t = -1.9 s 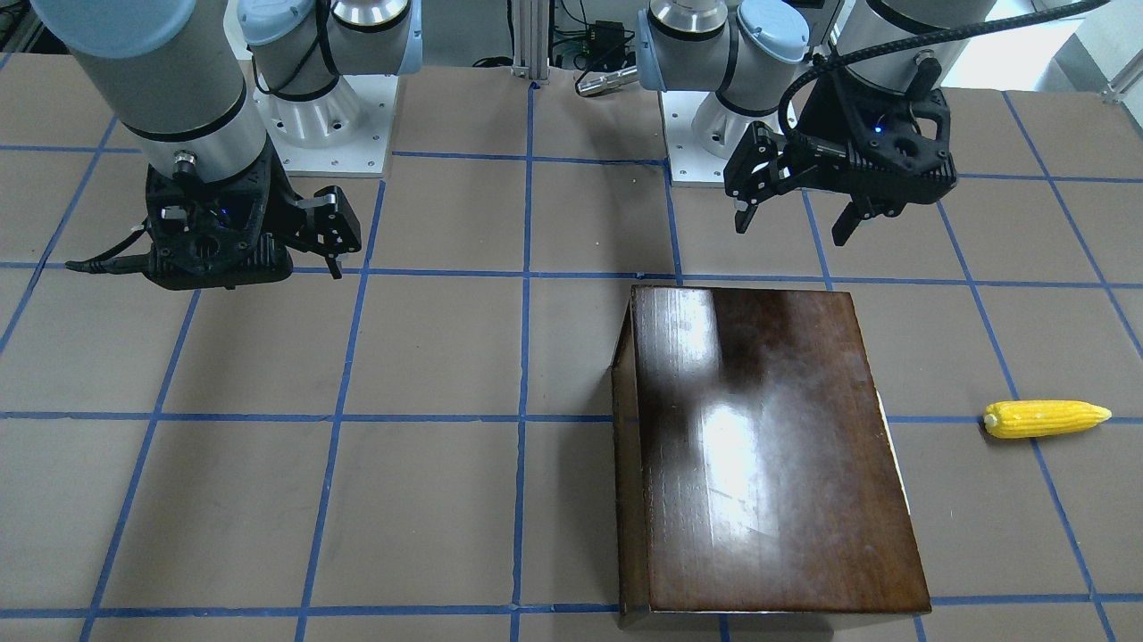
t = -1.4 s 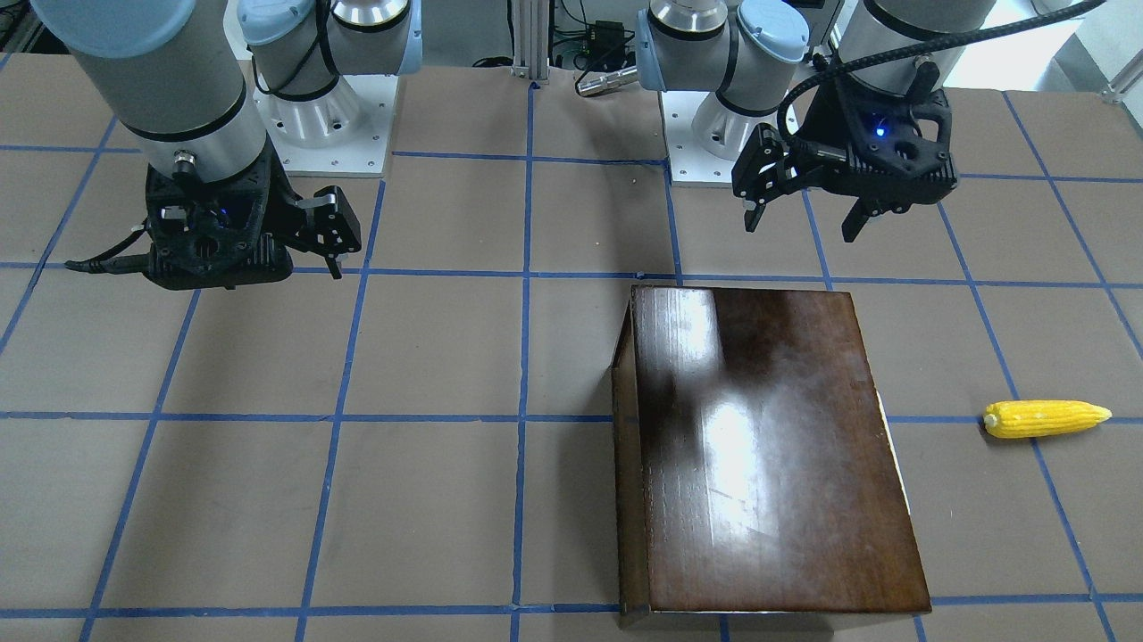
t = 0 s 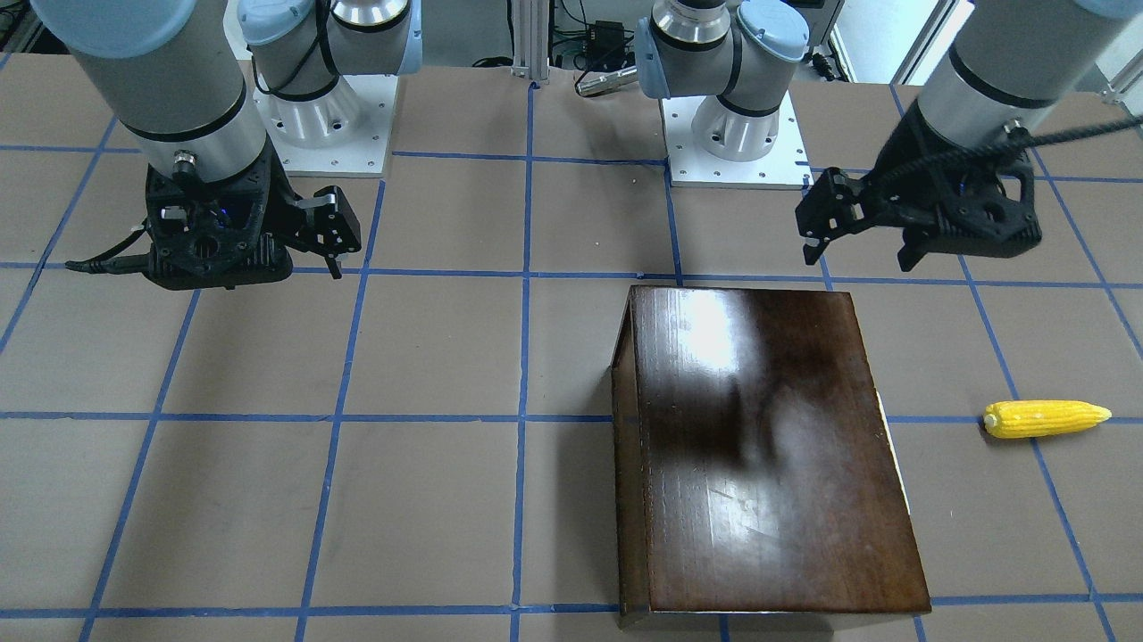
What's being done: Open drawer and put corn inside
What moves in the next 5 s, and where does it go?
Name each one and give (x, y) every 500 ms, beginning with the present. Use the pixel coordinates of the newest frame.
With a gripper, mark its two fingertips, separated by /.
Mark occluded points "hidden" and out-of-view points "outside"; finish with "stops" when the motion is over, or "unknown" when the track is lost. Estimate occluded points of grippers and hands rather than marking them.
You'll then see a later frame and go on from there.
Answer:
robot's left gripper: (896, 267)/(810, 261) (972, 321)/(895, 312) (996, 394)/(927, 382) (967, 440)/(906, 429) (949, 445)/(893, 436) (936, 444)/(882, 437) (930, 445)/(877, 438) (920, 451)/(868, 444) (921, 457)/(869, 450) (941, 460)/(888, 453) (959, 458)/(907, 452)

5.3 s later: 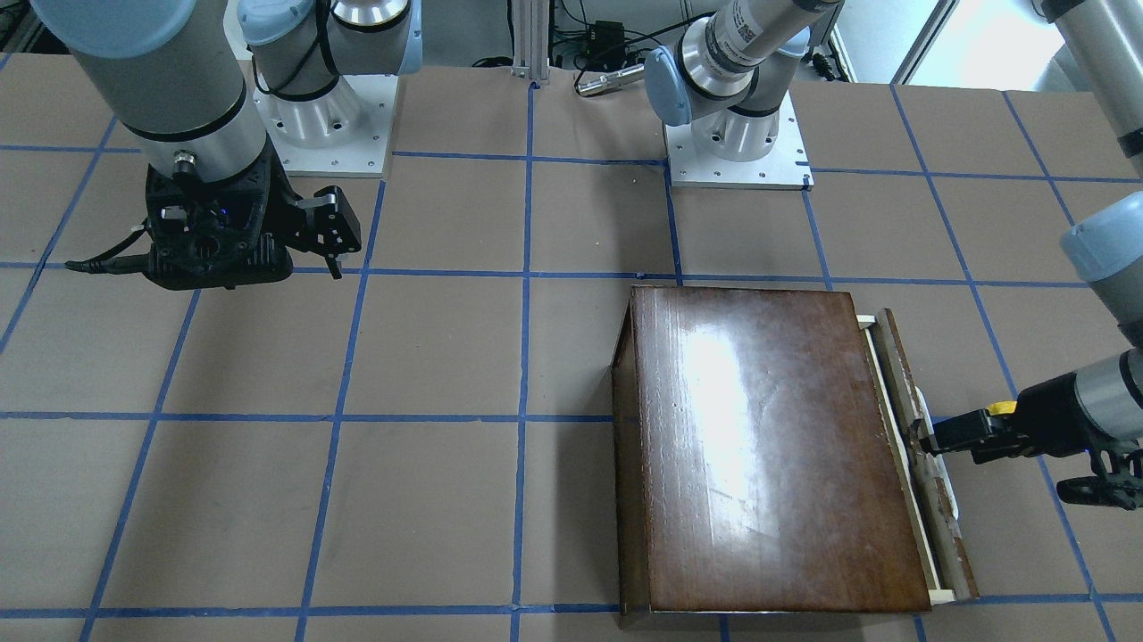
wooden drawer: (880, 451) (891, 451) (902, 451) (921, 451) (932, 451) stops
robot's left gripper: (967, 456)/(915, 451) (975, 455)/(925, 451) (989, 454)/(940, 451) (1007, 449)/(959, 447) (1017, 446)/(970, 445) (1024, 444)/(977, 443) (1031, 441)/(984, 441) (1064, 433)/(1011, 431) (1117, 407)/(1049, 387) (1125, 405)/(1064, 360) (1114, 425)/(1071, 365)

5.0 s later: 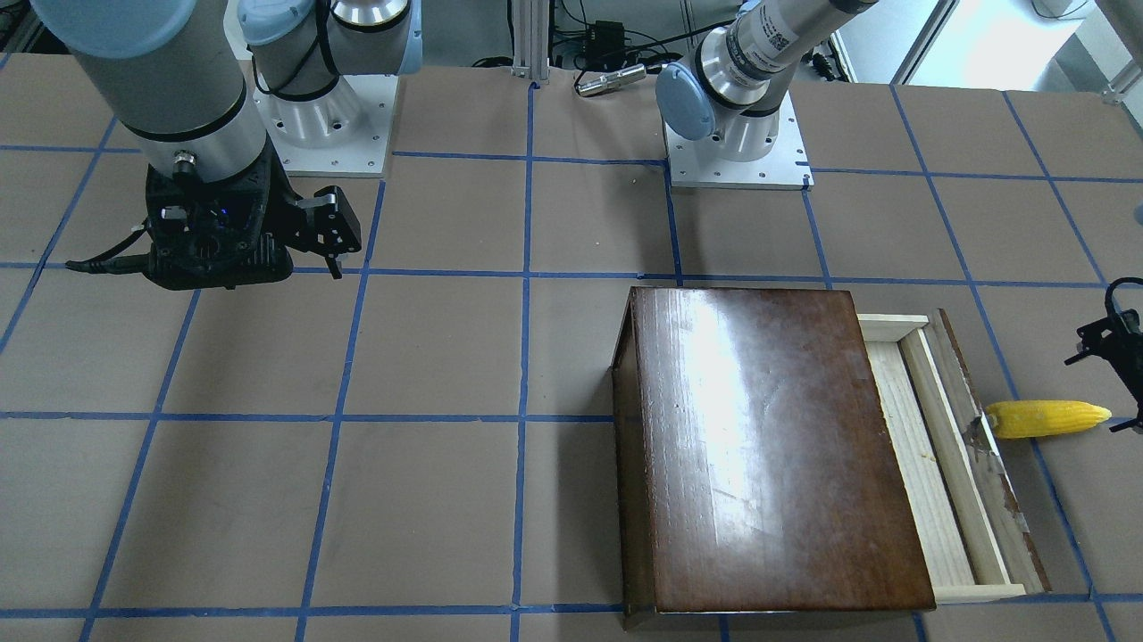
yellow corn cob: (1045, 419) (1045, 419) (1045, 419) (1045, 419) (1046, 420) (1048, 422) (1069, 421) (1092, 416) (1102, 408) (1086, 402) (1010, 398)
robot's left gripper: (1112, 426)/(1070, 365) (1088, 423)/(1060, 363) (1067, 426)/(1045, 369) (1057, 440)/(1035, 384) (1048, 449)/(1026, 394) (1042, 449)/(1026, 408) (1053, 443)/(1041, 417) (1124, 433)/(1105, 410) outside/(1121, 396) (1075, 396)/(1051, 387) (994, 401)/(971, 400)

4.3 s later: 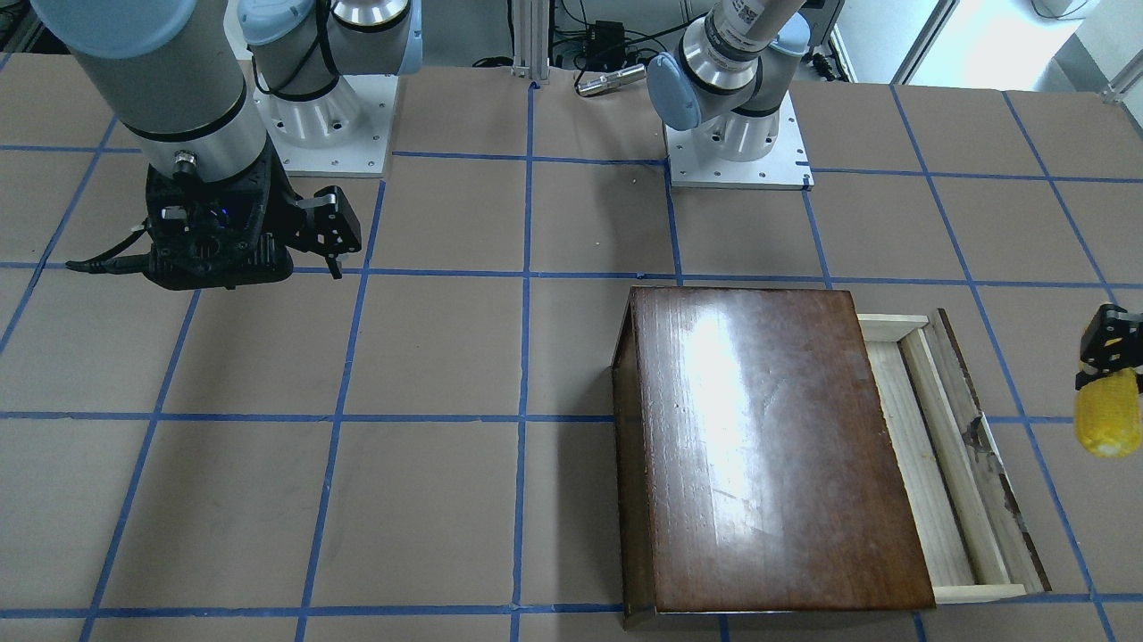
yellow corn cob: (1109, 403) (1033, 399) (964, 396) (960, 402) (956, 405) (951, 407) (939, 408) (927, 409) stops
robot's left gripper: (1099, 398)/(1075, 387) (1018, 399)/(995, 396) (956, 407)/(934, 407) (950, 414)/(928, 413) (953, 417)/(931, 416) (960, 416)/(916, 414) (978, 414)/(913, 411) (981, 394)/(910, 390) (893, 340)/(806, 332) (818, 265)/(728, 254) (811, 231)/(724, 220)

